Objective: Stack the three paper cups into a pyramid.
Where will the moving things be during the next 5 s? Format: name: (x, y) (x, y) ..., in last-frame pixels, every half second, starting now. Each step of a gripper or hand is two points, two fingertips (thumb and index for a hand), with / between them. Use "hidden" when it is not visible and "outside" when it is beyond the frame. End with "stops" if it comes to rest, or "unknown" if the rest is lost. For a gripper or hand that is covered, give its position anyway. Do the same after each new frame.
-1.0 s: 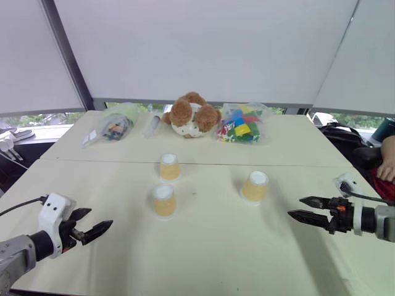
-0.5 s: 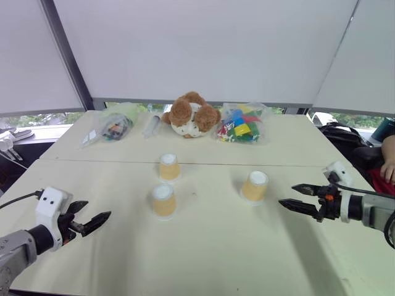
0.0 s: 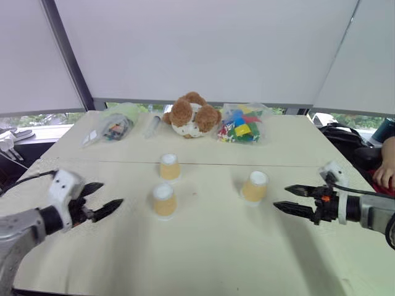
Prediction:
tan paper cup: (164, 201) (164, 201) (178, 204) (192, 209) (202, 212) (210, 212) stops
tan paper cup: (169, 168) (169, 168) (171, 168) (172, 168) (172, 168) (178, 166) (178, 166) (180, 166) (176, 184) (177, 201) (180, 204)
tan paper cup: (254, 188) (254, 188) (257, 188) (257, 188) (257, 188) (265, 190) (264, 189) stops
left gripper: (123, 199)/(104, 184) (175, 203)/(161, 183) (189, 203)/(175, 181) (203, 204)/(190, 180) (197, 198)/(186, 173) (171, 160)/(156, 145) (187, 162)/(173, 147) (189, 161)/(180, 152) (186, 179)/(176, 168) (187, 196)/(177, 182) (192, 201)/(180, 185)
right gripper: (273, 203)/(285, 188) (256, 215)/(264, 195) (258, 221)/(267, 201) (259, 226)/(268, 205) (260, 231)/(270, 208) (252, 220)/(260, 198) (257, 205)/(269, 186) (261, 208)/(273, 189) (268, 210)/(281, 191) (267, 215)/(279, 197) (263, 218)/(274, 199)
human hand: (373, 179)/(380, 186) (372, 179)/(378, 186) (375, 180)/(380, 186) (376, 181)/(382, 187) (375, 181)/(381, 188) (386, 186)/(392, 192) (385, 185)/(391, 192) (384, 184)/(389, 191) (382, 183)/(387, 190) stops

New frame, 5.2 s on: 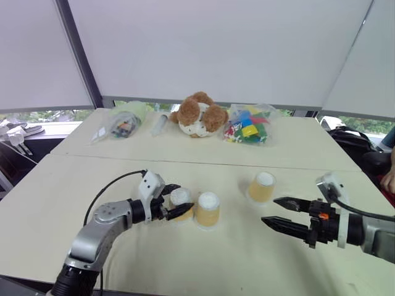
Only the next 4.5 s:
tan paper cup: (261, 189) (260, 189) (260, 189) (260, 189) (257, 185) (229, 171) (195, 175) (189, 187) stops
left gripper: (194, 203)/(181, 186) (170, 207)/(158, 183) (160, 217)/(150, 189) (160, 219)/(149, 191) (160, 212)/(150, 185) (155, 205)/(148, 179) (154, 207)/(146, 182) (157, 209)/(147, 185) stops
right gripper: (261, 219)/(273, 200) (266, 197)/(282, 183) (257, 184)/(273, 173) (254, 183)/(271, 173) (253, 180)/(268, 171) (224, 166)/(239, 154) (189, 171)/(204, 153) (183, 184)/(197, 165) stops

